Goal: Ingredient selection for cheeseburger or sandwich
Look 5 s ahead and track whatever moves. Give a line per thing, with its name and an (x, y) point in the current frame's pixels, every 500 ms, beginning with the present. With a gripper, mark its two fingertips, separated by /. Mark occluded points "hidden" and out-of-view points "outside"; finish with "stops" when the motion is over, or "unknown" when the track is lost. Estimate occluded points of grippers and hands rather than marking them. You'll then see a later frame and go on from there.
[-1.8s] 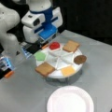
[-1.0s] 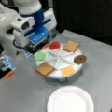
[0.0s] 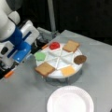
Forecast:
robot gripper: (36, 46)/(23, 61) (35, 49)/(24, 65) (34, 53)/(24, 70) (37, 58)/(29, 75) (40, 63)/(33, 79) (41, 62)/(36, 79) (41, 62)/(37, 79) (40, 62)/(38, 78) (41, 60)/(39, 76) stops

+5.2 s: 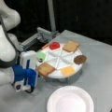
bread slice: (45, 69) (45, 69) (45, 69) (45, 69) (45, 69) (45, 69) (45, 68) (42, 69) (42, 72) (49, 80) (60, 90)
robot gripper: (41, 61)/(39, 76) (41, 61)/(39, 76) (41, 61)/(39, 76) (41, 61)/(39, 76) (40, 62)/(39, 75) (40, 64)/(39, 73) (40, 67)/(39, 70) (37, 67)/(36, 70) (35, 69)/(34, 73) (42, 77)/(41, 80) (53, 86)/(52, 90)

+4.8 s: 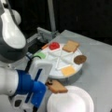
bread slice: (57, 87) (64, 95) (71, 99) (75, 102) (76, 104) (76, 104) (75, 106) (75, 107) (75, 108) stops
robot gripper: (50, 83)/(49, 86) (58, 92)/(57, 95) (66, 96)/(65, 99) (70, 98)/(69, 102) (71, 100)/(70, 104) (71, 100)/(69, 104) (71, 97)/(68, 106) (71, 94)/(67, 109) (71, 92)/(66, 110) (68, 89)/(61, 106) (64, 79)/(54, 95)

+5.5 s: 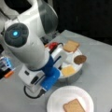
robot gripper: (60, 68)/(47, 83) (57, 60)/(43, 73) (54, 54)/(40, 65) (55, 51)/(42, 61) (60, 48)/(49, 58) (62, 48)/(52, 58) (63, 49)/(53, 59) (64, 49)/(55, 60) (63, 50)/(54, 61) (63, 50)/(54, 60) (63, 49)/(53, 60)

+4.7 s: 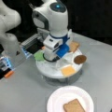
bread slice: (71, 46) (71, 46) (71, 46) (71, 46) (68, 46) (64, 44) (60, 44) (55, 45) (51, 46) (49, 47) (49, 47)
green lettuce leaf: (40, 57) (40, 57) (40, 57) (40, 57) (40, 59) (40, 62) (41, 65) (44, 68) (47, 71) (48, 72) (48, 72)
red tomato slice: hidden hidden hidden hidden hidden hidden (45, 51) (43, 54) (40, 58) (40, 59) (40, 59)
brown burger patty: (80, 60) (80, 60) (80, 60) (80, 60) (80, 57) (79, 54) (77, 51) (74, 49) (70, 47) (69, 46) (69, 46)
yellow cheese slice: (68, 71) (68, 71) (68, 71) (68, 71) (71, 69) (74, 67) (77, 64) (78, 60) (79, 57) (79, 56) (79, 56)
robot gripper: (63, 50)/(54, 60) (62, 49)/(53, 60) (63, 51)/(52, 62) (63, 52)/(53, 63) (62, 52)/(55, 64) (60, 51)/(57, 65) (59, 51)/(59, 65) (57, 52)/(61, 64) (56, 52)/(63, 64) (55, 52)/(62, 63) (55, 51)/(60, 63)

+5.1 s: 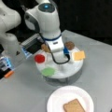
robot gripper: (54, 50)/(60, 63) (54, 46)/(54, 59) (48, 51)/(42, 64) (49, 52)/(38, 67) (50, 55)/(36, 70) (48, 60)/(35, 76) (47, 62)/(36, 78) (45, 62)/(36, 79) (45, 63)/(38, 80) (46, 63)/(40, 80) (47, 62)/(43, 79)

